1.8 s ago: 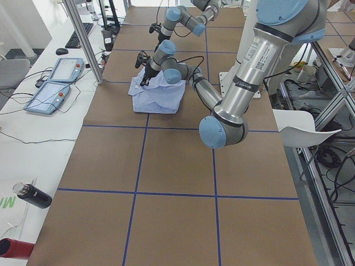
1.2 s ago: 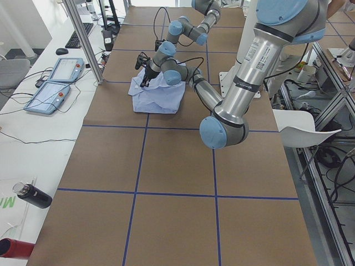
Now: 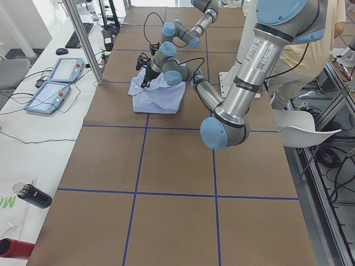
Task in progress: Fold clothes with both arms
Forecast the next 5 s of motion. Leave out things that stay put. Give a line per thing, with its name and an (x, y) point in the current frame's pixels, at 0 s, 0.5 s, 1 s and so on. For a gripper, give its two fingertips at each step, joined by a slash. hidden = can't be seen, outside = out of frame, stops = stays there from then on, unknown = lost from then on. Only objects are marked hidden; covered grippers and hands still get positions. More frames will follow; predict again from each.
robot's left gripper: (142, 87)/(142, 87) (142, 87)/(142, 87) (142, 87)/(142, 87) (143, 85)/(143, 85) (143, 88)/(143, 88) (138, 98)/(138, 98) (136, 94)/(136, 94) (133, 97)/(134, 94) (129, 101)/(135, 91) (144, 108)/(150, 97) (167, 112)/(171, 101)
robot's right gripper: (161, 72)/(160, 66) (163, 70)/(162, 68) (167, 67)/(167, 67) (163, 52)/(163, 52) (154, 38)/(154, 38) (151, 47)/(151, 47) (149, 51)/(149, 51) (148, 52)/(148, 50) (148, 52)/(149, 45) (152, 47)/(152, 41) (153, 47)/(153, 41)

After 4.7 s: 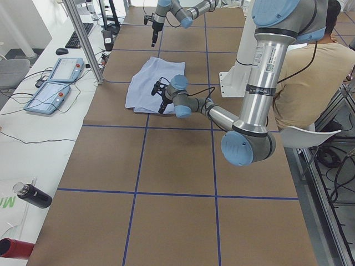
light blue shirt: (155, 86) (155, 86) (155, 86) (155, 87) (153, 90) (146, 95) (140, 101) (136, 104) stops
robot's left gripper: (156, 110)/(161, 99) (171, 113)/(174, 102) (172, 113)/(174, 104) (171, 110)/(173, 105) (169, 112)/(169, 112) (135, 121)/(135, 121) (104, 103)/(104, 103) (103, 101)/(107, 96) (111, 109)/(120, 99) (117, 112)/(125, 102) (117, 113)/(125, 102)
robot's right gripper: (153, 47)/(153, 41) (153, 47)/(153, 41) (153, 47)/(153, 41) (153, 47)/(153, 41) (153, 48)/(154, 41) (154, 48)/(154, 42) (154, 48)/(154, 42) (155, 54)/(157, 48) (163, 67)/(168, 62) (164, 79)/(171, 76) (166, 84)/(171, 81)

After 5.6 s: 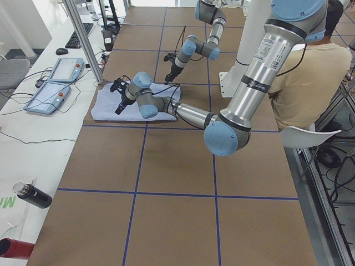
light blue shirt: (136, 103) (136, 103) (136, 103) (136, 103) (136, 103) (144, 98) (153, 93) (160, 90) stops
robot's left gripper: (117, 113)/(125, 102) (117, 113)/(125, 103) (117, 113)/(125, 103) (117, 113)/(125, 103) (117, 113)/(125, 103) (118, 113)/(126, 102) (118, 112)/(126, 102) (143, 105)/(148, 93) (181, 104)/(180, 91) (192, 103)/(188, 95) (197, 104)/(194, 96)
robot's right gripper: (166, 85)/(171, 82) (169, 88)/(173, 85) (170, 89)/(175, 86) (171, 88)/(175, 86) (173, 87)/(173, 87) (173, 79)/(173, 79) (185, 71)/(185, 71) (192, 72)/(192, 71) stops

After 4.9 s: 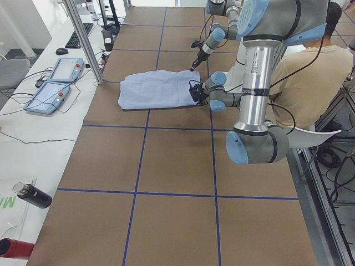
light blue shirt: (160, 90) (160, 90) (160, 90) (161, 89) (165, 87) (168, 85) (173, 82) (167, 84) (161, 86) (158, 87) (157, 87)
robot's left gripper: (196, 104)/(192, 96) (199, 105)/(196, 97) (199, 105)/(196, 98) (199, 106)/(196, 100) (197, 102)/(197, 102) (199, 90)/(199, 90) (205, 74)/(205, 74) (179, 74)/(179, 74) (153, 78)/(153, 78) (144, 84)/(144, 84) (138, 87)/(138, 86)
robot's right gripper: (191, 71)/(191, 71) (191, 71)/(191, 71) (191, 71)/(191, 71) (191, 70)/(191, 70) (191, 70)/(191, 70) (200, 65)/(200, 65) (204, 54)/(204, 54) (185, 53)/(185, 53) (169, 51)/(169, 51) (155, 64)/(155, 64) (151, 67)/(152, 66)

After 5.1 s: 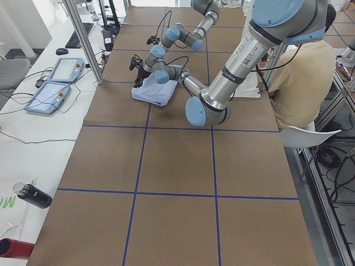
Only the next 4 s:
robot's left gripper: (137, 87)/(137, 85) (134, 90)/(139, 80) (134, 102)/(143, 92) (131, 133)/(143, 121) (136, 166)/(146, 150) (150, 184)/(156, 165) (153, 181)/(158, 162) stops
robot's right gripper: (150, 66)/(151, 65) (146, 53)/(151, 48) (159, 24)/(160, 19) (173, 3)/outside (183, 4)/outside stops

